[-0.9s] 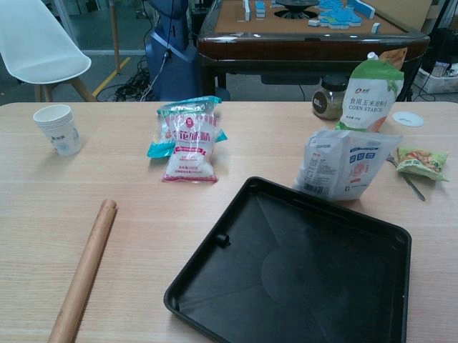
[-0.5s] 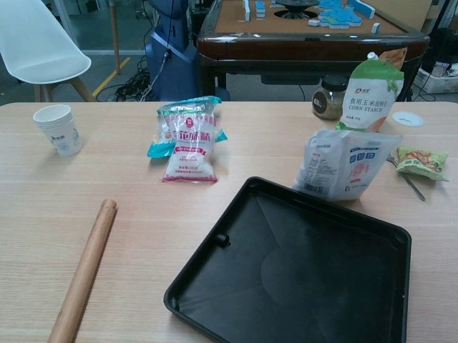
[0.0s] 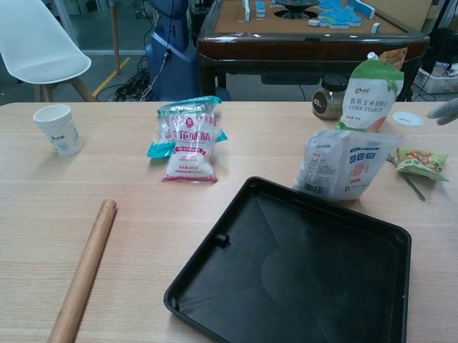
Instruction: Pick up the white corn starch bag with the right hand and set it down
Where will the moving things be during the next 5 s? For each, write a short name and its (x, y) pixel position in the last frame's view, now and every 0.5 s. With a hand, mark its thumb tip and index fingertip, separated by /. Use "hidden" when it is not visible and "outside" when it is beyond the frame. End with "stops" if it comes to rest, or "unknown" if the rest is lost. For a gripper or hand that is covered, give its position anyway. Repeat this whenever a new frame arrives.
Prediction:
white printed bag: (342, 165) (342, 165) (340, 171) (335, 165) (339, 146) (353, 123) (349, 127) (335, 144) (319, 143) (323, 166) (323, 157)
right robot hand: (457, 174)/(438, 122) (392, 187)/(369, 139) (356, 192)/(335, 155) (342, 186)/(327, 154) (346, 168)/(334, 139) (367, 141)/(350, 112) (370, 132)/(343, 112) (349, 136)/(319, 134) (330, 130)/(301, 132) (335, 148)/(306, 154) (337, 141)/(308, 145)

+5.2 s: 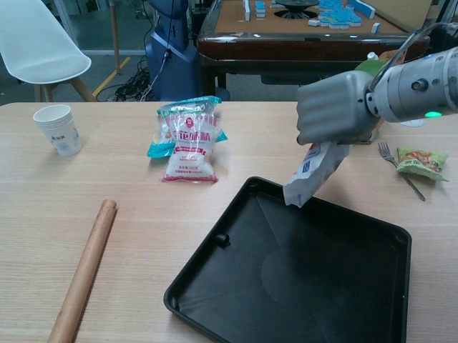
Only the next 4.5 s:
white printed bag: (323, 154) (323, 164) (324, 154) (321, 149) (321, 140) (328, 144) (333, 160) (338, 171) (341, 177) (341, 177)
black baking tray: (302, 276) (300, 279) (300, 279) (300, 279) (300, 279) (299, 281) (297, 283) stops
right robot hand: (338, 139)/(308, 141) (339, 151)/(310, 154) (341, 143)/(313, 140) (337, 147)/(317, 135) (336, 129)/(325, 116) (342, 132)/(336, 121) (351, 156)/(346, 143) (364, 168)/(353, 151) (376, 177)/(352, 150) outside

